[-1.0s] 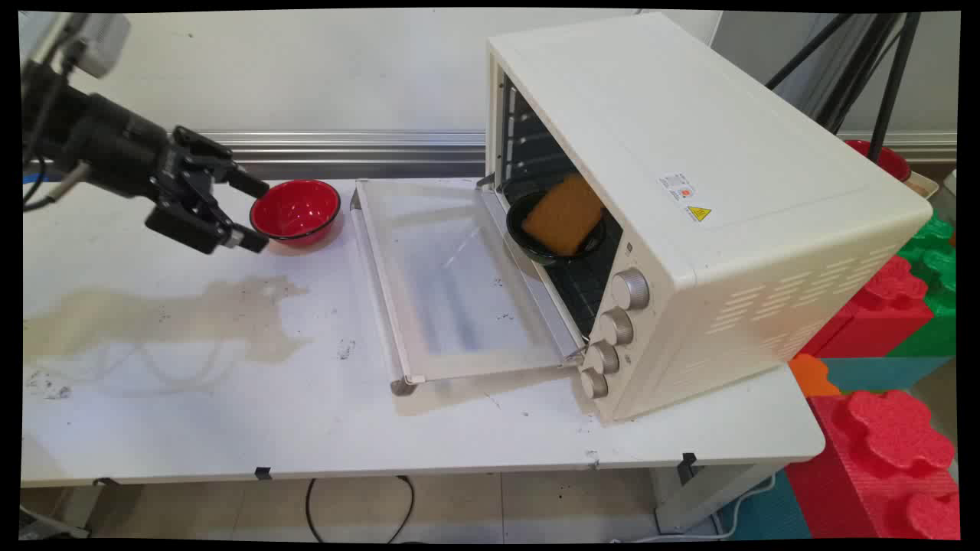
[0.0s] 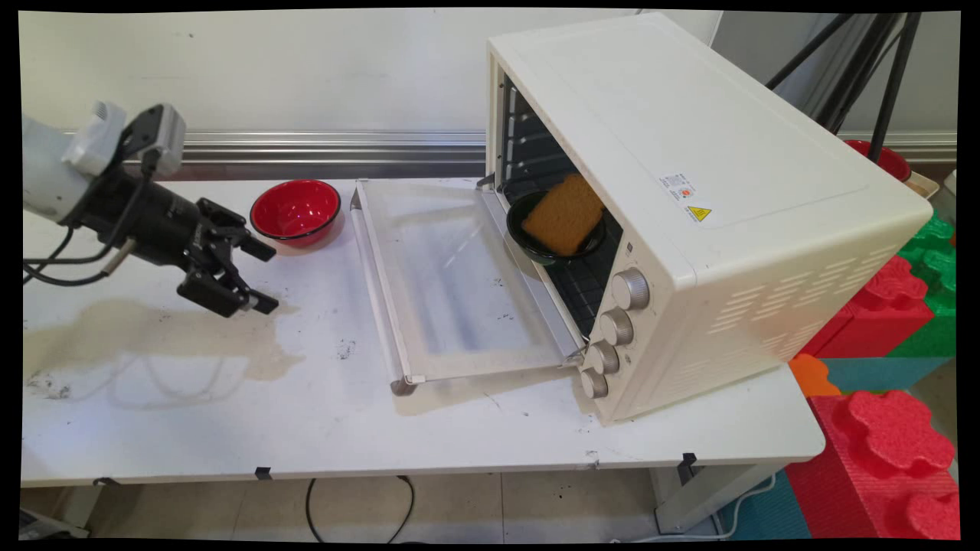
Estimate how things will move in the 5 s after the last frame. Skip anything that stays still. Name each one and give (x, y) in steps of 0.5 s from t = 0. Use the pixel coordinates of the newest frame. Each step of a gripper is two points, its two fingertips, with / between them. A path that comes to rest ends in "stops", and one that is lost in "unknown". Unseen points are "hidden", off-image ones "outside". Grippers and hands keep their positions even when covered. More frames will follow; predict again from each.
glass oven door: (453, 277) (453, 277) (453, 277) (453, 277) (453, 277) (454, 275) (455, 272) (458, 266) (469, 249) (485, 232) (520, 214)
black robot gripper: (273, 254)/(276, 306) (290, 266)/(296, 316) (316, 275)/(323, 320) (334, 288)/(341, 319) (353, 303)/(354, 312) (364, 299)/(364, 305) (373, 293)/(373, 299) (384, 281)/(384, 287) (398, 246)/(398, 253) (413, 212)/(413, 218) (434, 178)/(432, 185)

